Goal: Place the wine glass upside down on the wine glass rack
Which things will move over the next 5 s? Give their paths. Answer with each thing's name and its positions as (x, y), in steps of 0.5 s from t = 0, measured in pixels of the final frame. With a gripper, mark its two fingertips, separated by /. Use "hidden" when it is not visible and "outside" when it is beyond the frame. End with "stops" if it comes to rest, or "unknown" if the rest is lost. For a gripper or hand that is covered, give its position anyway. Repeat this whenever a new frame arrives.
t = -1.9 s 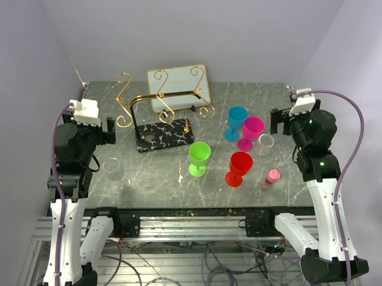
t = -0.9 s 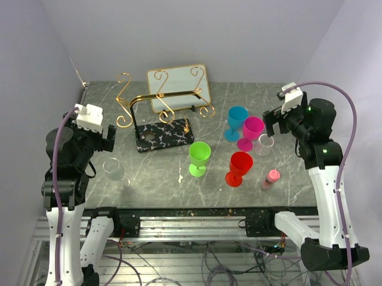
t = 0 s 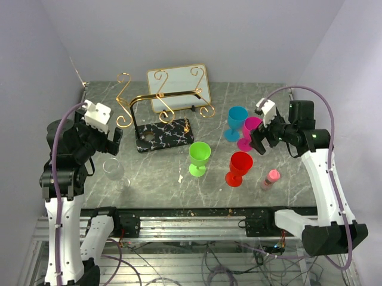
red plastic wine glass: (239, 169) (239, 169) (239, 169) (239, 163) (242, 140) (234, 116) (216, 91) (202, 73) (200, 74) (200, 74) (184, 70)
robot's left gripper: (99, 122)/(122, 133) (97, 120)/(120, 130) (94, 117)/(117, 126) (91, 111)/(115, 120) (99, 92)/(121, 102) (114, 83)/(132, 91) (148, 78)/(162, 88) (170, 78)/(181, 85) (175, 78)/(179, 81) (177, 78)/(177, 78) (164, 72)/(164, 72)
robot's right gripper: (249, 144)/(264, 128) (237, 154)/(243, 139) (242, 159)/(243, 151) (240, 150)/(240, 149) (251, 130)/(251, 129) (249, 98)/(250, 97) (228, 68)/(228, 67) (219, 63)/(219, 62) (217, 64)/(217, 63) (216, 64)/(217, 63) (212, 76)/(222, 60)

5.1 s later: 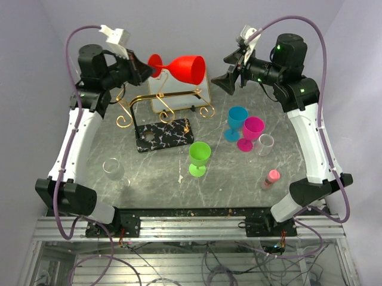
red plastic wine glass: (180, 69) (117, 56) (79, 71) (97, 96) (115, 94) (121, 91) (128, 91) (132, 88) (128, 89) (126, 91) (127, 93)
robot's left gripper: (156, 70)/(156, 70) (86, 56)/(86, 56) (48, 67)/(48, 67) (83, 80)/(83, 80) (107, 77)/(107, 77) (116, 73)/(116, 73) (124, 75)/(124, 75) (126, 72)/(126, 72) (121, 73)/(121, 73) (119, 76)/(119, 76) (118, 80)/(118, 81)
robot's right gripper: (211, 80)/(223, 60) (214, 90)/(225, 67) (214, 94)/(225, 72) (221, 97)/(233, 77) (230, 97)/(242, 78) (234, 97)/(246, 78) (235, 96)/(247, 78) (236, 96)/(248, 78) (237, 97)/(249, 79) stops

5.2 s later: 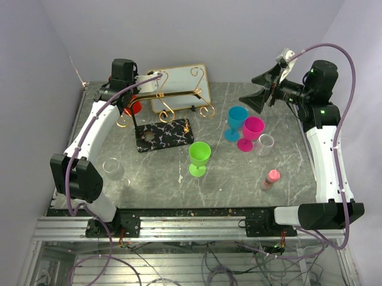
pink plastic wine glass: (251, 133) (251, 133) (251, 133) (251, 133) (251, 133) (251, 133) (251, 133) (252, 133) (259, 130) (278, 123) (289, 95)
robot's left gripper: (118, 80)/(119, 82) (116, 85)/(117, 89) (113, 85)/(115, 93) (106, 83)/(113, 96) (92, 78)/(111, 95) (89, 87)/(114, 98) (90, 85)/(115, 95) (92, 85)/(117, 95) (92, 86)/(116, 96) (92, 86)/(116, 96) (100, 85)/(124, 95)
robot's right gripper: (240, 98)/(251, 80) (240, 99)/(252, 81) (241, 101)/(254, 84) (244, 105)/(261, 89) (250, 113)/(267, 97) (259, 117)/(276, 107) (260, 123)/(269, 119) (261, 125)/(264, 123) (268, 122)/(269, 122) (289, 117)/(290, 117) (305, 90)/(307, 90)

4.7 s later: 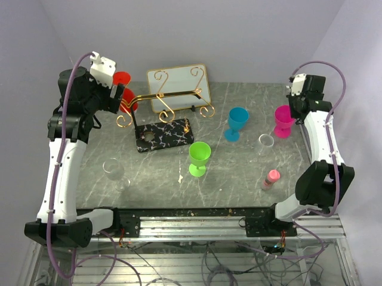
pink plastic wine glass: (284, 120) (292, 82) (246, 72) (223, 77) (215, 80) (209, 83) (211, 87) (210, 88) (209, 89) (208, 91) (196, 86)
robot's left gripper: (94, 86)/(118, 96) (108, 86)/(131, 96) (138, 87)/(158, 97) (161, 80)/(176, 86) (174, 82)/(186, 85) (175, 89)/(185, 89) (176, 91)/(185, 91) (179, 93)/(184, 93) (182, 94)/(185, 94) (184, 96)/(184, 96) (174, 93)/(174, 93)
robot's right gripper: (295, 113)/(296, 113) (307, 77)/(308, 77) (258, 63)/(259, 63) (239, 67)/(240, 66) (233, 70)/(234, 69) (225, 73)/(225, 72) (227, 76)/(228, 75) (226, 77)/(227, 76) (225, 78)/(226, 77) (225, 79)/(225, 78) (223, 89)/(234, 74)

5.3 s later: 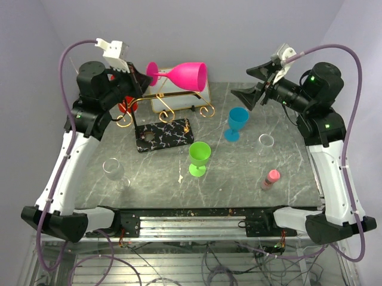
pink plastic wine glass: (180, 76) (140, 54) (134, 50) (137, 52) (143, 66) (148, 77) (153, 86) (158, 91) (163, 93) (167, 91) (167, 87)
robot's left gripper: (153, 78)/(153, 78) (105, 51)/(105, 51) (105, 39)/(105, 39) (127, 43)/(127, 43) (137, 58)/(137, 58) (139, 63)/(139, 63) (145, 72)/(145, 72) (152, 75)/(152, 75) (160, 79)/(160, 79) (166, 76)/(166, 76) (164, 71)/(164, 71)
robot's right gripper: (232, 89)/(246, 71) (235, 111)/(251, 94) (239, 116)/(255, 99) (235, 126)/(248, 108) (233, 127)/(246, 109) stops

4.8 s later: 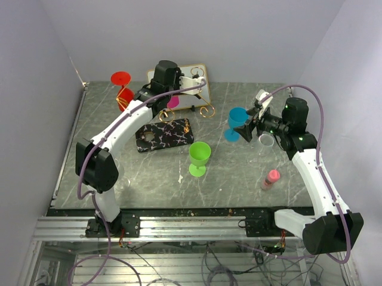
pink plastic wine glass: (169, 88) (165, 86) (163, 88) (161, 90) stops
robot's left gripper: (166, 73)/(166, 73) (160, 70)/(160, 70) (157, 73)/(157, 73) (156, 75)/(156, 76) (155, 77)/(156, 81) (153, 79)/(154, 84) (152, 77)/(154, 87) (147, 75)/(151, 89) (132, 78)/(143, 97) (129, 90)/(146, 110) (128, 94)/(146, 113)
robot's right gripper: (234, 128)/(246, 112) (234, 128)/(246, 112) (234, 128)/(246, 113) (234, 129)/(246, 113) (234, 129)/(246, 113) (234, 129)/(246, 113) (234, 129)/(246, 113) (235, 128)/(247, 112) (237, 124)/(251, 110) (249, 110)/(264, 103) (247, 115)/(256, 111)

